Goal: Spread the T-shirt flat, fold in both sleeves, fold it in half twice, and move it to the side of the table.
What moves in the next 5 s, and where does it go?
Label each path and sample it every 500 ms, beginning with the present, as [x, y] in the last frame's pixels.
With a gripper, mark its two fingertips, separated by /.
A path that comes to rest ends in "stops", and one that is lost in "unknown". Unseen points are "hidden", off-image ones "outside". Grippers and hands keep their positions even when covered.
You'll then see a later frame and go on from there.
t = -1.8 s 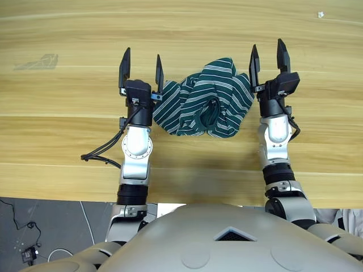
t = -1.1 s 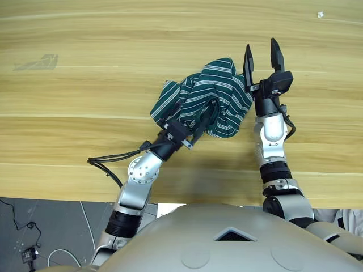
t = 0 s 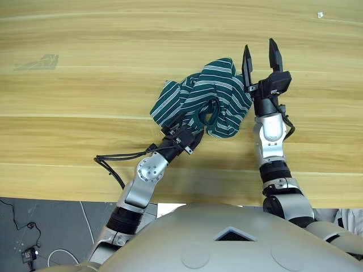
green striped T-shirt: [205, 102] [206, 101] [207, 100] [208, 99] [209, 100] [210, 100] [211, 98] [208, 92] [210, 91] [218, 94] [219, 77]
left gripper: [186, 112]/[204, 128] [190, 110]/[203, 121] [193, 107]/[202, 115] [197, 104]/[200, 108] [200, 106]/[203, 110] [202, 108]/[205, 112] [203, 107]/[206, 111] [170, 83]/[173, 88] [162, 81]/[164, 86] [186, 102]/[187, 108] outside
right gripper: [246, 45]/[271, 38] [234, 78]/[256, 69] [223, 112]/[241, 101] [211, 146]/[226, 132] [202, 144]/[217, 130] [202, 138]/[216, 124] [212, 130]/[220, 123] [240, 102]/[243, 98] [263, 85]/[265, 80] [277, 85]/[277, 78] outside

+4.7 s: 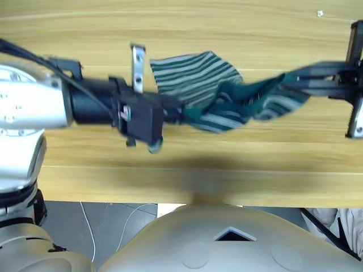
green striped T-shirt: [221, 95] [217, 64] [212, 33] [204, 23] [209, 52] [198, 108] [199, 114] [199, 114] [198, 114] [199, 115] [201, 117]
left gripper: [196, 110]/[196, 117] outside outside outside [181, 62]/[181, 68] [176, 158]/[175, 162] [155, 155]/[157, 172] [142, 136]/[139, 164] [136, 123]/[138, 149] [131, 122]/[137, 147] [123, 118]/[132, 143]
right gripper: [282, 86]/[282, 78] outside outside outside [261, 66]/[261, 61] [238, 158]/[238, 154] [243, 175]/[242, 163] [256, 150]/[255, 139] [266, 135]/[266, 124] [267, 139]/[267, 128] [268, 150]/[267, 139]

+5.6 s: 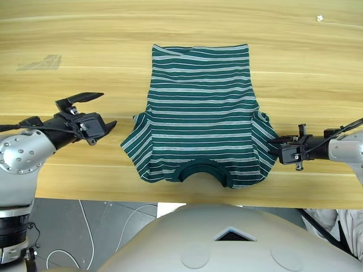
left gripper: [104, 94]/[117, 121] [143, 123]/[147, 148] [127, 122]/[133, 148] [109, 107]/[120, 133] [97, 92]/[118, 106] [98, 124]/[114, 115] [104, 138]/[116, 131] [108, 137]/[114, 133] [125, 134]/[128, 131] [149, 129]/[153, 127] [172, 137]/[176, 138]
right gripper: [268, 152]/[267, 142] [268, 152]/[267, 142] [267, 153]/[267, 142] [268, 138]/[269, 127] [296, 66]/[306, 59] [348, 0]/[362, 0] [350, 0]/[362, 0] [346, 0]/[362, 0] [340, 2]/[359, 0] [332, 5]/[352, 0] [326, 7]/[347, 1]

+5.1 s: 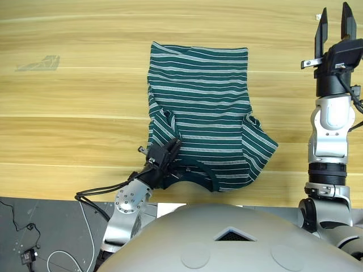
left gripper: [176, 138]/[181, 141] [153, 121]/[160, 124] [129, 105]/[139, 107] [123, 99]/[134, 101] [129, 102]/[140, 103] [133, 102]/[144, 103] [137, 100]/[147, 101] [130, 103]/[142, 108] [123, 105]/[136, 114] [122, 121]/[132, 127] [142, 166]/[144, 153]
right gripper: [325, 7]/[345, 2] [303, 67]/[318, 59] [282, 126]/[290, 116] [272, 146]/[277, 138] [270, 140]/[272, 135] [254, 137]/[255, 134] [225, 146]/[226, 143] [233, 136]/[238, 126] [242, 125]/[251, 109] [251, 124]/[261, 111] [250, 151]/[252, 165]

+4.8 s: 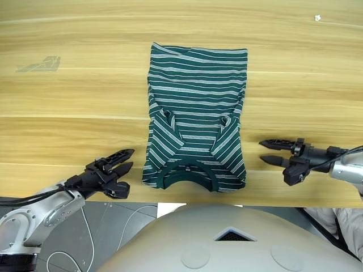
green striped T-shirt: [196, 117] [196, 117] [196, 117] [195, 117] [196, 126] [201, 146] [194, 125] [194, 118] [198, 113] [202, 108] [229, 99]
left gripper: [133, 162]/[134, 150] [155, 172]/[159, 158] [156, 171]/[157, 168] [150, 172]/[150, 169] [126, 165]/[126, 172] [138, 182]/[138, 190] [132, 103]/[133, 109] [141, 84]/[143, 89] [141, 76]/[150, 87] [137, 66]/[155, 86] [149, 74]/[166, 93]
right gripper: [259, 143]/[260, 157] [238, 163]/[240, 177] [236, 169]/[238, 174] [241, 164]/[242, 168] [265, 170]/[265, 164] [275, 182]/[274, 175] [261, 122]/[261, 115] [253, 100]/[253, 95] [241, 94]/[243, 83] [228, 89]/[231, 71] [260, 94]/[264, 76]

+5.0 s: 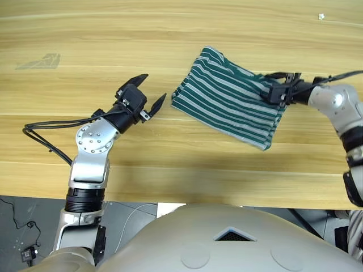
green striped T-shirt: [229, 99] [214, 135] [204, 134] [196, 124] [196, 124] [197, 124] [197, 125] [194, 127] [199, 132] [196, 134] [191, 128]
left gripper: [149, 74]/[166, 93] [162, 81]/[178, 101] [164, 80]/[181, 101] [163, 76]/[181, 99] [144, 150]/[145, 136] [155, 155]/[157, 145] [166, 161]/[168, 154] [168, 168]/[170, 164] [164, 159]/[164, 164] [154, 140]/[155, 145] [150, 117]/[152, 122]
right gripper: [260, 94]/[264, 76] [233, 153]/[233, 134] [218, 144]/[220, 123] [205, 118]/[213, 94] [255, 123]/[254, 137] [245, 140]/[245, 151] [235, 156]/[236, 165] [232, 156]/[232, 161] [244, 160]/[244, 156] [239, 130]/[239, 126] [232, 112]/[232, 107]

